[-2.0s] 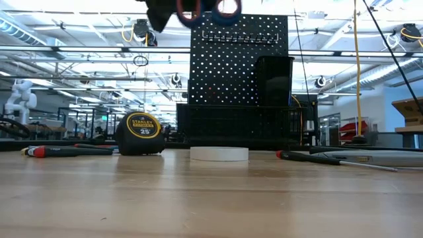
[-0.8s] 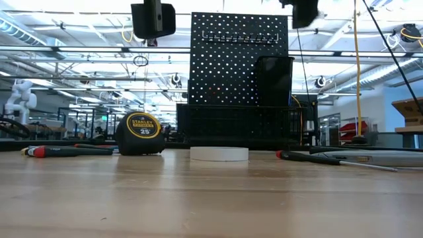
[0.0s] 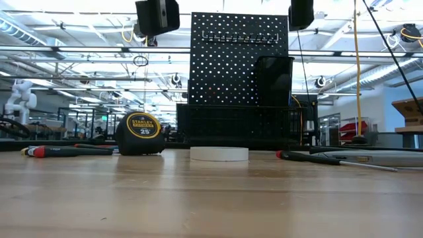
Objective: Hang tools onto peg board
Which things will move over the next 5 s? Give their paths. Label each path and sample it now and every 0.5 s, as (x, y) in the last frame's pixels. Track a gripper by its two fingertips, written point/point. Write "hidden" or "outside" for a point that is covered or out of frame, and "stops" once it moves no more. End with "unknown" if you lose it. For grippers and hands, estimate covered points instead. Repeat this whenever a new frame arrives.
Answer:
red and blue scissors: hidden (264, 1) hidden hidden (278, 5) (279, 18) (274, 33) (272, 45) (270, 56) (270, 61) (270, 61)
robot's left gripper: outside outside (166, 3)/outside outside outside outside stops
robot's right gripper: outside outside outside outside outside (273, 15)/(273, 15) (267, 29)/(267, 29) (261, 39)/(262, 40) (261, 44)/(269, 45) (269, 32)/(282, 35) (278, 2)/(290, 14)

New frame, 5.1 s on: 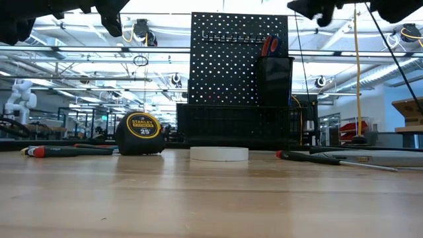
grey utility knife: (371, 159) (371, 159) (371, 159) (371, 159) (371, 159) (371, 159) (372, 159) (373, 158) (366, 147) (353, 128) (332, 104)
black screwdriver with red cap: (330, 161) (330, 161) (330, 161) (330, 161) (330, 161) (330, 161) (328, 161) (322, 161) (317, 163) (311, 167) (317, 174)
robot's left gripper: outside outside (168, 10)/outside (190, 52)/(191, 45) (196, 61)/(196, 57) (196, 28)/(195, 22) (186, 8)/outside (186, 16)/(180, 8) (188, 29)/(183, 24) (182, 49)/(179, 45) (163, 11)/outside
robot's right gripper: outside/(283, 9) outside/(259, 14) (265, 15)/(259, 45) (272, 88)/(275, 105) (289, 105)/(292, 121) (297, 107)/(302, 112) (373, 152)/(367, 140) (378, 171)/(371, 160) (381, 176)/(376, 171) (386, 173)/(379, 169) (328, 109)/(323, 109)

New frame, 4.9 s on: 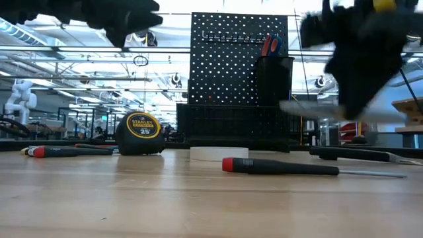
grey utility knife: (343, 112) (287, 71) (230, 29) (221, 71) (232, 124) (232, 136) stops
black screwdriver with red cap: (307, 169) (358, 193) (409, 216) hidden hidden hidden hidden hidden hidden hidden hidden
robot's left gripper: (162, 18)/(159, 6) (163, 4)/outside (163, 5)/outside (163, 5)/outside (163, 6)/outside (163, 8)/outside (162, 9)/outside outside outside stops
robot's right gripper: (346, 129)/(340, 128) (259, 35)/(258, 38) (218, 29)/(221, 26) (220, 82)/(223, 76) (232, 108)/(235, 97) (226, 80)/(230, 65) (285, 27)/(284, 46) outside outside outside outside

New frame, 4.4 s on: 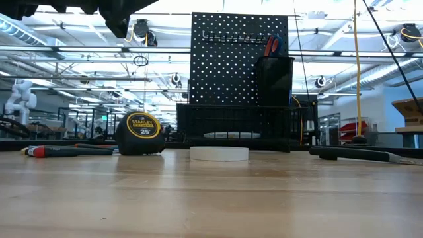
black screwdriver with red cap: hidden hidden (390, 165) (376, 163) (353, 160) (337, 158) (337, 158) (338, 159) (340, 159) (341, 161) (335, 162)
black-handled pliers: (367, 155) (367, 155) (367, 155) (367, 155) (367, 155) (367, 155) (367, 155) (367, 155) (367, 155) (367, 155) (358, 148)
robot's left gripper: outside outside outside outside outside outside outside outside stops
robot's right gripper: outside outside outside (376, 175)/(375, 173) (353, 173)/(352, 168) (325, 124)/(325, 121) (339, 139)/(339, 131) (355, 152)/(354, 144) (334, 152)/(333, 146) (347, 158)/(343, 151) (347, 160)/(345, 151)

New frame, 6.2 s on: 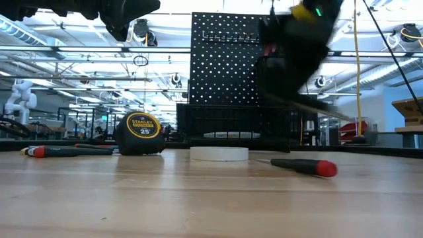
black screwdriver with red cap: (299, 167) (264, 167) (229, 166) (223, 165) stops
black-handled pliers: (308, 104) (209, 28) (211, 77) (223, 95) (220, 126) (219, 138) stops
robot's left gripper: (160, 2)/outside (160, 2)/outside (159, 0)/outside outside outside outside (130, 52)/(128, 42) (141, 84)/(145, 77) (143, 101)/(149, 96) (141, 99)/(151, 93) (129, 123)/(140, 118)
robot's right gripper: (287, 112)/(288, 112) (201, 33)/(205, 31) (203, 80)/(206, 74) (216, 101)/(219, 95) (218, 113)/(224, 98) (212, 87)/(217, 69) (242, 63)/(248, 70) (296, 23)/(307, 27) (304, 21)/(312, 26) (304, 22)/(312, 26) (305, 26)/(313, 29)

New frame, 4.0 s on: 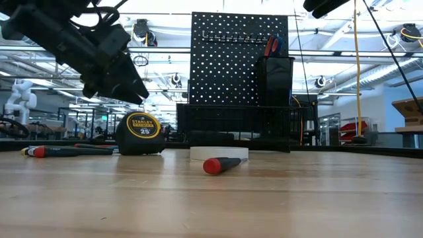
black screwdriver with red cap: (223, 165) (223, 165) (223, 165) (223, 165) (223, 165) (223, 165) (223, 165) (224, 164) (224, 164) (229, 164) (233, 163)
black and yellow tape measure: (140, 134) (140, 134) (141, 134) (152, 135) (162, 143) stops
black screwdriver with red cap: (82, 152) (82, 152) (82, 152) (87, 152) (91, 153) (100, 155) (109, 156) stops
white tape roll: (219, 153) (219, 153) (219, 153) (219, 153) (219, 153) (219, 153) (219, 153) (222, 153) (227, 153) (241, 131) (251, 51)
robot's left gripper: (143, 101)/(149, 96) (141, 99)/(151, 93) (129, 123)/(140, 118) (146, 110)/(149, 99) (154, 82)/(149, 71) (155, 103)/(147, 109) (137, 118)/(130, 122) (138, 118)/(131, 121) (139, 117)/(132, 119) (155, 77)/(150, 75) outside
robot's right gripper: (304, 21)/(312, 26) (304, 22)/(312, 26) (305, 26)/(313, 29) (303, 29)/(311, 31) (303, 29)/(311, 31) (283, 58)/(289, 52) (240, 137)/(243, 117) (206, 156)/(212, 142) (227, 174)/(229, 169) (245, 172)/(245, 171) outside

